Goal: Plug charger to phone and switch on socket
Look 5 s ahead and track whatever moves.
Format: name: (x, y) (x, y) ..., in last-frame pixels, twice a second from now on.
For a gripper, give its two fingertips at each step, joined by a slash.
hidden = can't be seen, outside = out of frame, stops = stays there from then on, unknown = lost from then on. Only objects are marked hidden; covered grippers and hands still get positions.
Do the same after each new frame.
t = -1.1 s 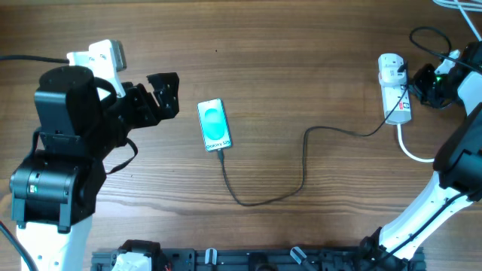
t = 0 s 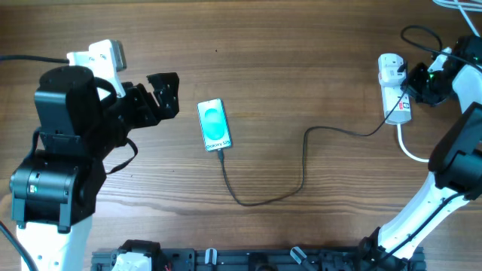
robot's left gripper: (132, 85)/(176, 77) (132, 85)/(176, 77) (132, 85)/(176, 77) (132, 85)/(176, 77) (132, 85)/(176, 77) (132, 85)/(176, 77) (132, 85)/(176, 77) (132, 85)/(175, 78) (132, 126)/(171, 128) (147, 143)/(183, 147) (147, 143)/(183, 147)
robot's right gripper: (403, 89)/(403, 89) (471, 52)/(473, 53) (385, 157)/(439, 155) (388, 149)/(444, 144) (354, 124)/(404, 108) (335, 147)/(375, 135) stops

